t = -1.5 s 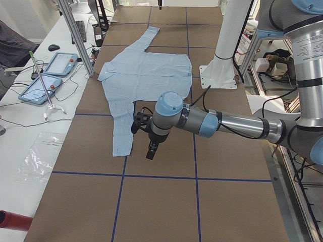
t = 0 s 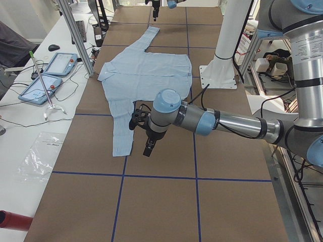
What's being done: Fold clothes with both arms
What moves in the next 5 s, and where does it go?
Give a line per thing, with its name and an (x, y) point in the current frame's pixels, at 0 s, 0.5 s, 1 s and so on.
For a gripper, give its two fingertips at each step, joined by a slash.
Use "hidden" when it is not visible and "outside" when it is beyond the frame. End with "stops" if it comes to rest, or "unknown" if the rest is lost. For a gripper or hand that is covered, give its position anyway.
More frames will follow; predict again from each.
robot's left gripper: (146, 154)/(153, 138) (146, 153)/(153, 137) (146, 153)/(153, 137) (146, 151)/(153, 135) (146, 150)/(153, 134) (146, 149)/(153, 133) (146, 148)/(153, 132) (146, 148)/(153, 132) (146, 146)/(153, 131) stops
robot's right gripper: (155, 21)/(157, 17) (154, 27)/(157, 23) (155, 29)/(157, 26) (155, 30)/(158, 27) (155, 30)/(158, 27) (156, 29)/(157, 29) (152, 28)/(152, 28) (141, 36)/(141, 36) (132, 49)/(132, 49) (133, 63)/(133, 63) (134, 69)/(134, 69)

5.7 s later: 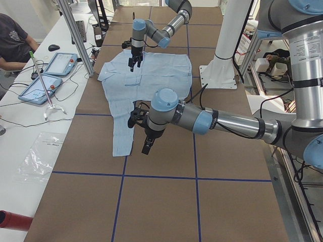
robot's left gripper: (145, 152)/(152, 136) (134, 158)/(140, 142) (127, 152)/(131, 137) (127, 152)/(130, 139) (131, 155)/(134, 144) (131, 156)/(134, 147) (126, 155)/(128, 147) stops
robot's right gripper: (132, 72)/(138, 68) (138, 56)/(144, 53) (144, 43)/(150, 41) (146, 38)/(151, 35) stops

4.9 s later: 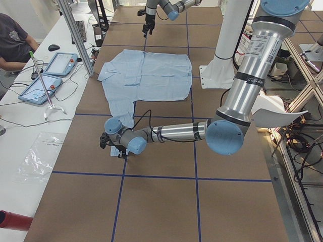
light blue shirt: (141, 84) (141, 84) (141, 84) (141, 84) (141, 84) (141, 83) (143, 80) (144, 78) (145, 76) stops
robot's left gripper: (126, 156)/(127, 148) (126, 156)/(127, 149) (126, 156)/(127, 150) (127, 157)/(128, 150) (127, 155)/(127, 151) (126, 139)/(126, 139) (127, 102)/(127, 102) (138, 65)/(138, 65) (146, 50)/(146, 50) (150, 49)/(150, 49) (151, 48)/(150, 44)

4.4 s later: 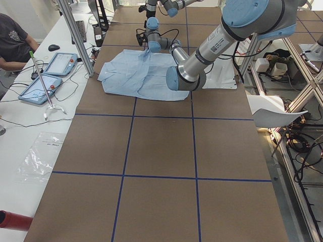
robot's left gripper: (149, 48)/(149, 48) (151, 48)/(150, 46) (154, 50)/(152, 41) (155, 58)/(154, 48) (153, 59)/(153, 49) (153, 59)/(152, 49) (152, 60)/(151, 50) (152, 61)/(152, 51) (152, 62)/(152, 52) (155, 66)/(154, 56) (173, 81)/(171, 73)
robot's right gripper: (147, 32)/(151, 29) (147, 32)/(151, 29) (154, 36)/(159, 33) (171, 48)/(177, 45) (180, 54)/(186, 51) (181, 55)/(187, 52) (183, 57)/(188, 53) (185, 57)/(187, 55) (186, 56)/(186, 56) (186, 55)/(186, 55) (189, 51)/(189, 51)

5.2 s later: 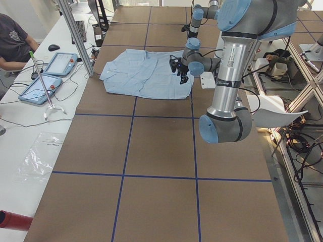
light blue shirt: (148, 74) (149, 74) (149, 73) (149, 73) (149, 73) (149, 73) (150, 72) (151, 70) (148, 70) (143, 71) (140, 71)
robot's left gripper: (180, 84)/(177, 76) (190, 89)/(186, 83) (190, 93)/(187, 88) (190, 95)/(187, 90) (190, 96)/(187, 92) (189, 97)/(187, 93) (188, 94)/(188, 94) (191, 85)/(191, 85) (192, 69)/(192, 69) (166, 64)/(166, 64) (140, 69)/(140, 69)
robot's right gripper: (189, 51)/(189, 51) (189, 50)/(189, 50) (189, 49)/(189, 49) (189, 49)/(189, 49) (189, 49)/(189, 49) (189, 49)/(189, 49) (189, 49)/(189, 49) (192, 47)/(192, 47) (188, 38)/(188, 38) (171, 33)/(171, 33) (151, 35)/(151, 35)

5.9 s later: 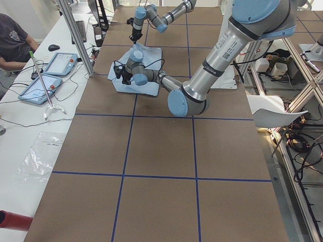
robot's left gripper: (123, 83)/(123, 83) (121, 88)/(121, 88) (121, 89)/(120, 89) (120, 91)/(120, 90) (121, 96)/(120, 92) stops
robot's right gripper: (135, 44)/(135, 44) (133, 45)/(133, 45) (133, 46)/(133, 46) (130, 47)/(134, 45) (138, 45)/(146, 42) (151, 49)/(158, 46) (154, 51)/(160, 48) (156, 51)/(159, 50) (159, 50)/(159, 50) (161, 48)/(161, 48) (159, 49)/(162, 48)

